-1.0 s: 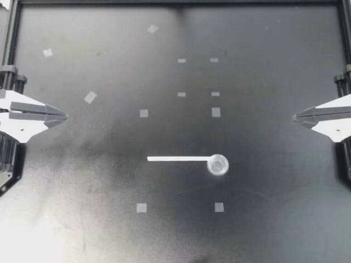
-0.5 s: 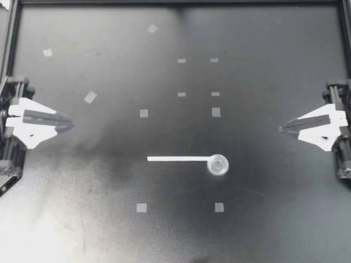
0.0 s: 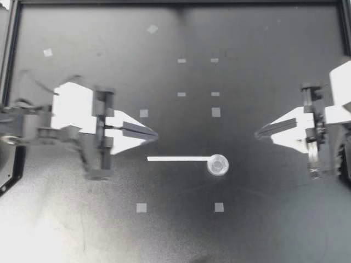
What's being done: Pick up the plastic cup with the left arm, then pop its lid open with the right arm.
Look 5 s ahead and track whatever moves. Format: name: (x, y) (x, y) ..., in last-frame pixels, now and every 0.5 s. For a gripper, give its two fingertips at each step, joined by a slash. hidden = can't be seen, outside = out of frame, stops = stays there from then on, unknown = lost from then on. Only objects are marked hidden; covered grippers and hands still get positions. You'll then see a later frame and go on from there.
clear plastic cup: (218, 165) (218, 165) (218, 165) (218, 165) (218, 165) (218, 165) (219, 165) (218, 167) (218, 169) (216, 168) (202, 129)
clear plastic lid: (218, 165) (218, 165) (218, 165) (218, 165) (218, 165) (219, 165) (219, 165) (222, 167) (224, 170) (222, 168) (204, 128)
left gripper: (158, 135)/(158, 137) (184, 140)/(185, 157) (198, 150)/(198, 171) (200, 154)/(201, 176) (201, 156)/(202, 177) (206, 157)/(207, 178) (211, 158)/(212, 179) (215, 159)/(216, 180) (219, 159)/(218, 180) (217, 160)/(216, 177) (200, 119)/(207, 140)
right gripper: (255, 134)/(256, 136) (235, 152)/(236, 155) (226, 161)/(227, 164) (224, 163)/(225, 165) (221, 165)/(222, 167) (222, 165)/(223, 168) (223, 166)/(224, 169) (223, 167)/(224, 169) (224, 168)/(225, 170) (228, 166)/(229, 168) (263, 139)/(269, 146)

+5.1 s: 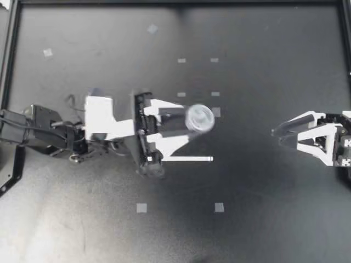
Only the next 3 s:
clear plastic lid: (200, 118) (200, 117) (197, 118) (194, 151) (203, 196) stops
right gripper: (272, 132)/(279, 141) (231, 122)/(232, 126) (214, 117)/(212, 118) (218, 112)/(218, 121) (224, 112)/(228, 137) stops

